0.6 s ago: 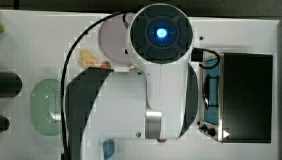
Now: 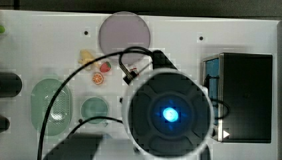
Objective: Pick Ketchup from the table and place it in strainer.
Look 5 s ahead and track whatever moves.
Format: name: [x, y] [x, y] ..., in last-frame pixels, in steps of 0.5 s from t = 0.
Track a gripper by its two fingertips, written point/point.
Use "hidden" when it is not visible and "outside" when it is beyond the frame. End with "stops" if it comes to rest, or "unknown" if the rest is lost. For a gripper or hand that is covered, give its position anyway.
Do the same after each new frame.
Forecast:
red ketchup bottle: [138, 90] [138, 90] [138, 90] [138, 90] [138, 90] [136, 89] [135, 88] [136, 89] [131, 89] [103, 89] [72, 100]
gripper: [158, 110]/[136, 84] [156, 92]/[134, 78] [151, 90]/[129, 90] [149, 94]/[128, 96] [149, 94]/[130, 97] [146, 96]/[129, 99] [143, 97]/[131, 98] [145, 100]/[132, 102] [143, 97]/[126, 99] [107, 99]/[91, 101] [68, 108]/[52, 110]

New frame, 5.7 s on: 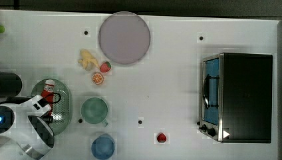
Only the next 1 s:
red ketchup bottle: [45, 107] [51, 108] [56, 110]
gripper: [48, 119]/[32, 118] [58, 116]/[37, 115] [59, 110]/[37, 108]

